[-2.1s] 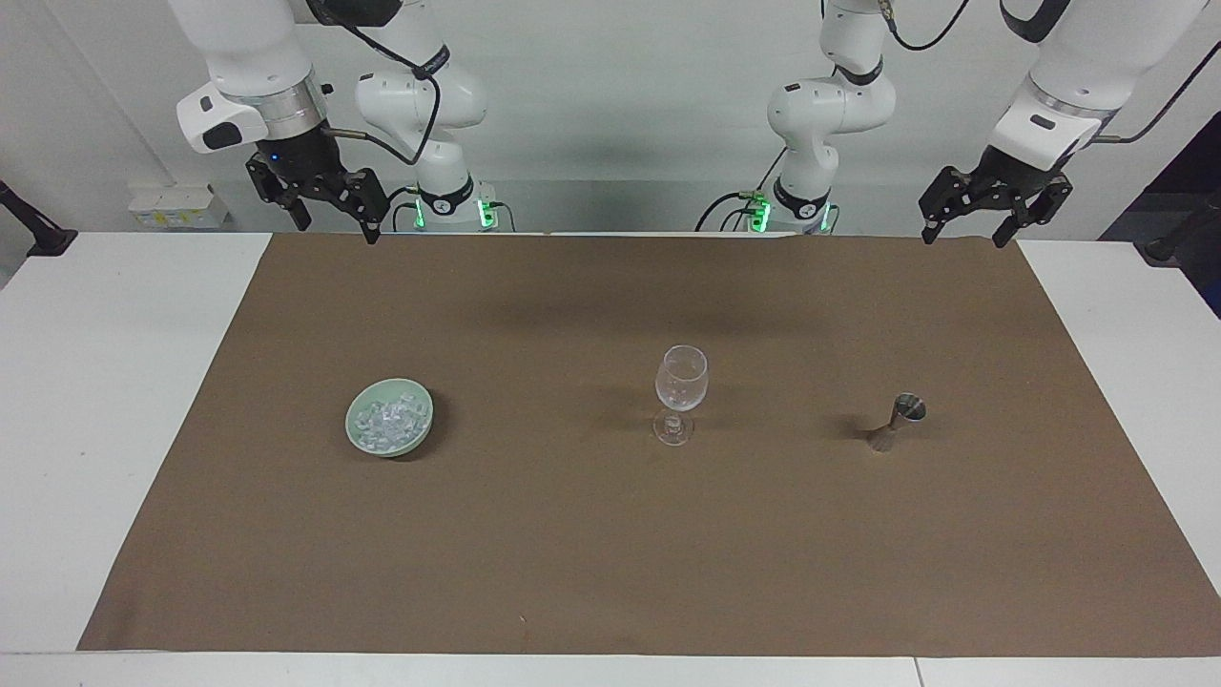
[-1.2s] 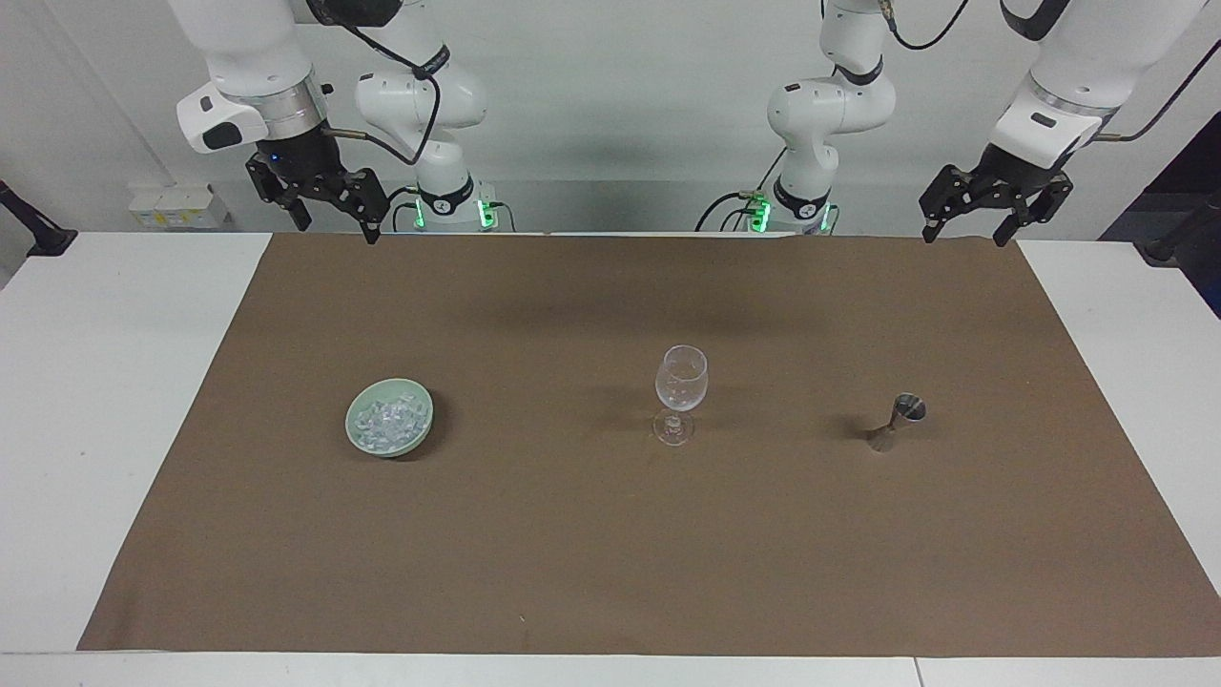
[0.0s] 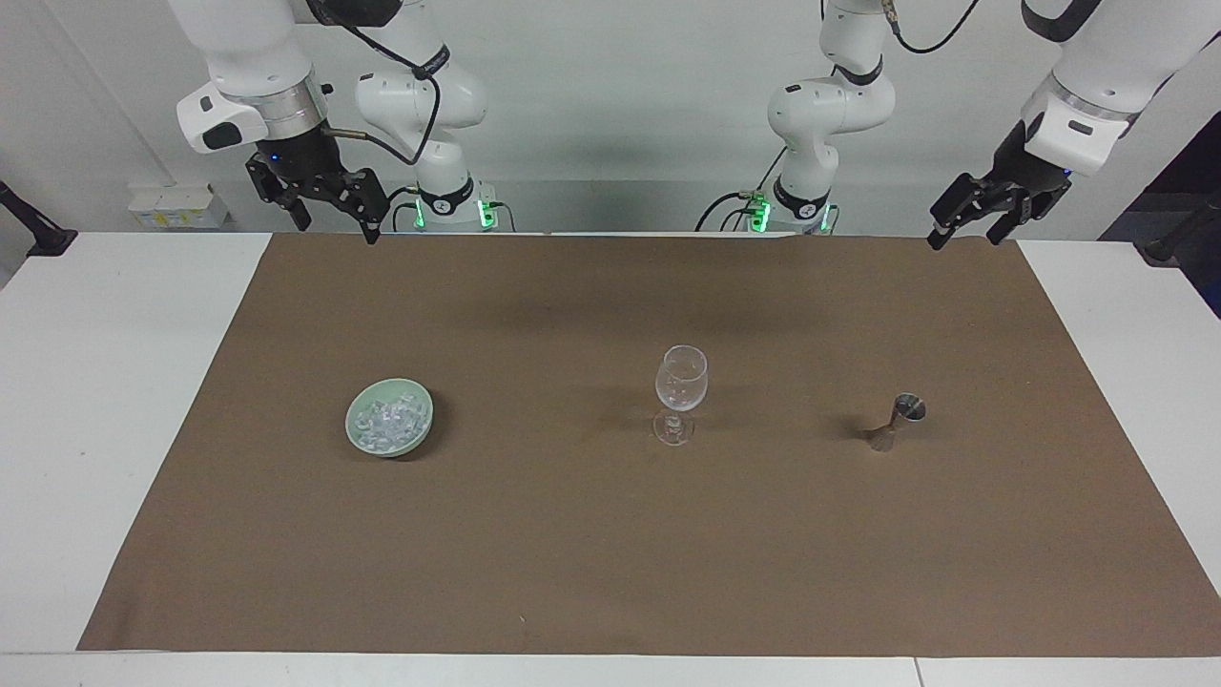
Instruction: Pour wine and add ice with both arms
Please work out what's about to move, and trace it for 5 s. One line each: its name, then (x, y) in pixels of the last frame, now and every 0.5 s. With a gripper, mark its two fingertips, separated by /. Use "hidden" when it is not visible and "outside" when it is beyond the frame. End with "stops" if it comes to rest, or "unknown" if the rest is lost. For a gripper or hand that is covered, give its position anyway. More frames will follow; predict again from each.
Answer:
robot's left gripper: (937, 244)/(992, 239) (935, 301)/(966, 279) (967, 351)/(965, 314) (980, 411)/(955, 364) (972, 440)/(942, 391) (941, 453)/(914, 405) (921, 451)/(895, 404) (908, 446)/(883, 401) stops

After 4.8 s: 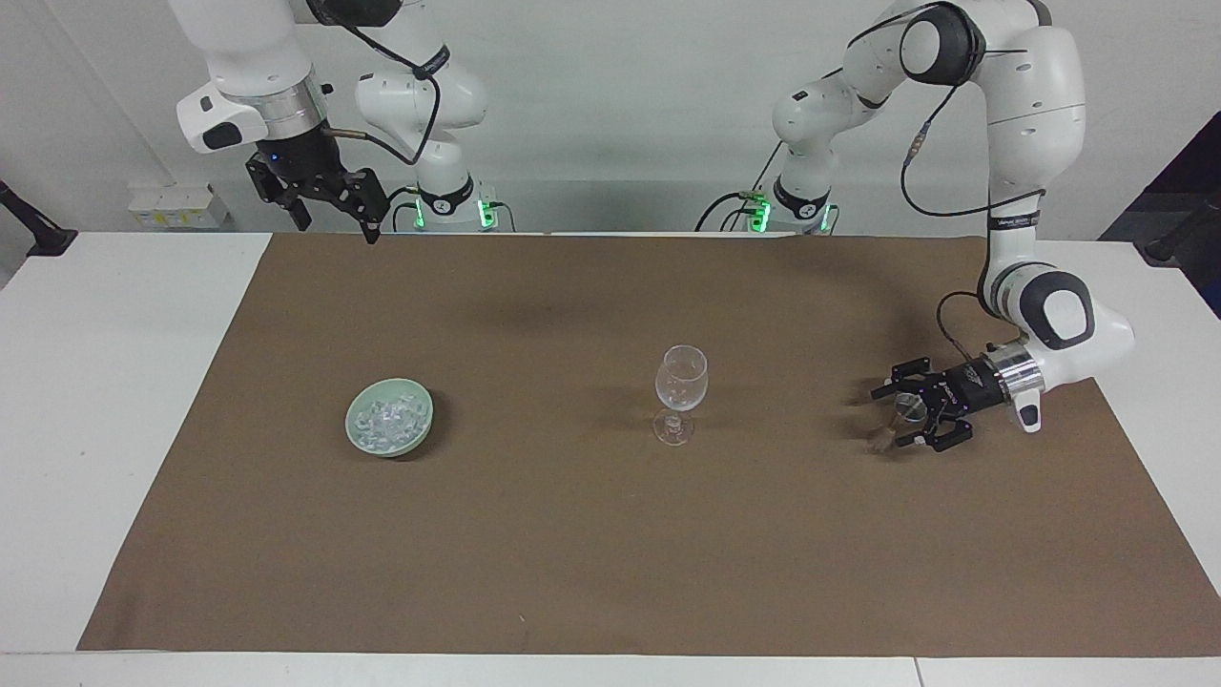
metal jigger: (897, 424) (897, 424) (893, 417) (893, 416) (897, 411) (877, 396) (851, 376) (816, 356) (774, 348) (764, 359) (736, 365)
robot's left gripper: (899, 443)/(875, 400) (896, 441)/(875, 405) (886, 432)/(879, 418) (885, 430)/(879, 420) (888, 428)/(882, 417) (872, 415)/(866, 403) (835, 395)/(829, 383) (808, 375)/(803, 362) (767, 365)/(763, 353) (759, 381)/(753, 369) (731, 385)/(726, 374)

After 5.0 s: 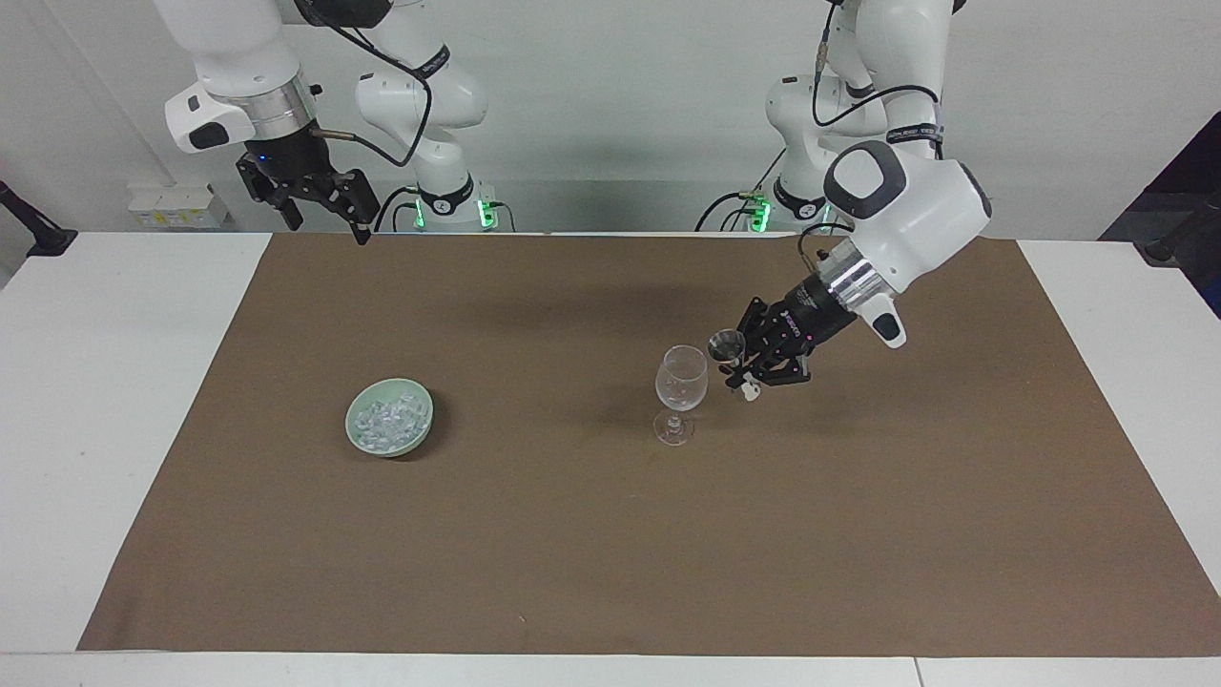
robot's right gripper: (299, 226)/(363, 239) (294, 227)/(358, 239) (287, 232)/(355, 239) (279, 237)/(349, 242) stops

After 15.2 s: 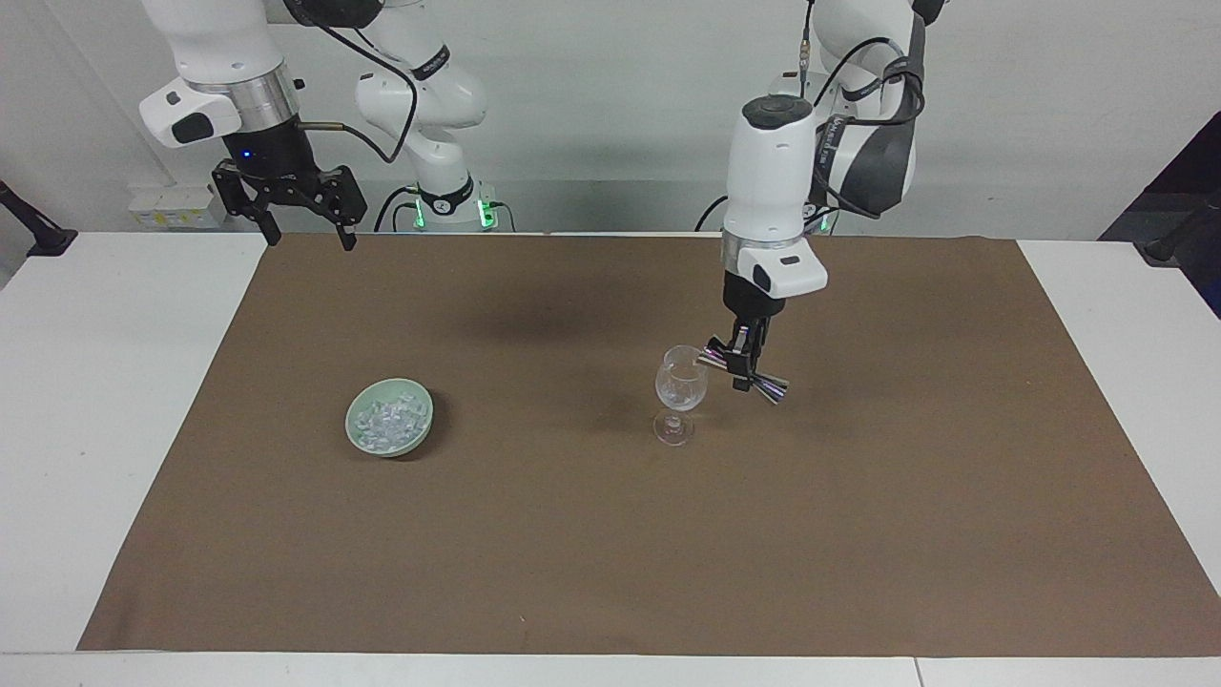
metal jigger: (742, 372) (765, 374) (809, 378) (854, 387) (886, 392) (900, 395) (896, 397) (886, 398) stops
robot's left gripper: (744, 389)/(747, 380) (763, 391)/(761, 380) (814, 402)/(808, 390) (850, 412)/(842, 401) (870, 414)/(861, 403) (887, 415)/(878, 404) (891, 415)/(882, 405) (882, 414)/(872, 405) (880, 418)/(871, 409) (884, 420)/(870, 406) (899, 427)/(864, 394)
robot's right gripper: (278, 241)/(349, 246) (275, 241)/(346, 246) (270, 242)/(340, 247) (274, 248)/(343, 253) (296, 289)/(362, 293) (318, 335)/(380, 337) (334, 373)/(393, 372) (359, 393)/(406, 389) (359, 412)/(402, 408) (364, 419)/(405, 415) (370, 418)/(408, 414)

